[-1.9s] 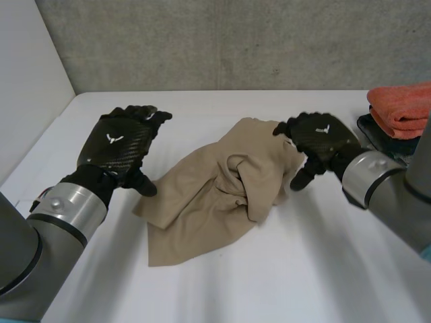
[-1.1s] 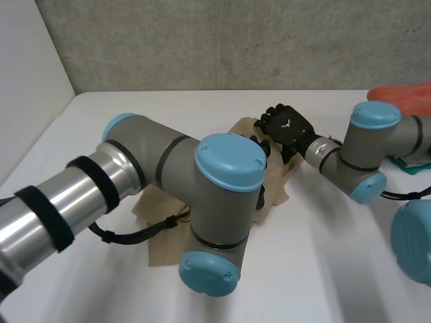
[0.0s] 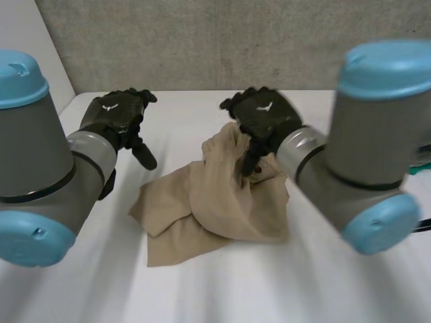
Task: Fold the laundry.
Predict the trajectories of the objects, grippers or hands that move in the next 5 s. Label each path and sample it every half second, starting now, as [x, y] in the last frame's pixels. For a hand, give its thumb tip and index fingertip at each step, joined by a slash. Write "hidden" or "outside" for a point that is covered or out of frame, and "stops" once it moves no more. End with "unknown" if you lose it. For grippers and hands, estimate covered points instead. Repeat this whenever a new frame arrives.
khaki shorts: [215, 198] [215, 198] [218, 187] [210, 137] [197, 155] [199, 156] [190, 164] [175, 110] [185, 72] [206, 159] [206, 159]
left robot hand: [152, 166]/[155, 100] [171, 215]/[176, 155] [168, 180]/[172, 153] [170, 92]/[175, 71] [117, 139]/[119, 79] [164, 174]/[169, 134] [168, 179]/[177, 155] [131, 157]/[144, 138] outside [139, 189]/[158, 133] [104, 217]/[121, 165]
right robot hand: [245, 172]/[222, 106] [269, 147]/[234, 114] [245, 127]/[232, 112] [273, 153]/[261, 132] [247, 151]/[238, 131] [231, 142]/[230, 123] [235, 154]/[229, 135] [263, 114]/[248, 100] [272, 94]/[257, 73] [276, 214]/[250, 168] [289, 223]/[263, 184]

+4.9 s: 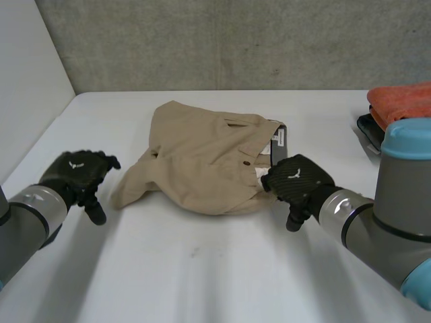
khaki shorts: [206, 159] [206, 156] [205, 148] [202, 118] [209, 61] [209, 131] [208, 154] [207, 157] [208, 161] [210, 165] [213, 169]
left robot hand: [100, 221]/[118, 166] [121, 203]/[136, 161] [142, 177]/[153, 150] [126, 83]/[136, 64] outside [145, 160]/[160, 126] [135, 188]/[154, 148] [123, 224]/[146, 175] [118, 246]/[144, 194] [125, 247]/[150, 199] [131, 248]/[155, 203]
right robot hand: [292, 227]/[265, 186] [275, 206]/[253, 173] [269, 175]/[254, 148] [315, 117]/[303, 92] outside [281, 192]/[260, 162] [276, 188]/[257, 162] [270, 181]/[254, 163] [269, 178]/[256, 163] [275, 180]/[264, 164] [281, 181]/[272, 165]

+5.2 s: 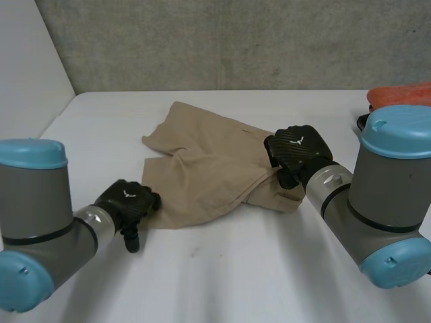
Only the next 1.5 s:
khaki shorts: [214, 171] [214, 169] [214, 169] [223, 208]
left robot hand: [133, 249]/[157, 205] [141, 219]/[161, 193] [145, 211]/[162, 196] [132, 255]/[147, 244]
right robot hand: [284, 182]/[275, 165] [289, 180]/[280, 163] [290, 184]/[280, 166] [315, 260]/[292, 244]

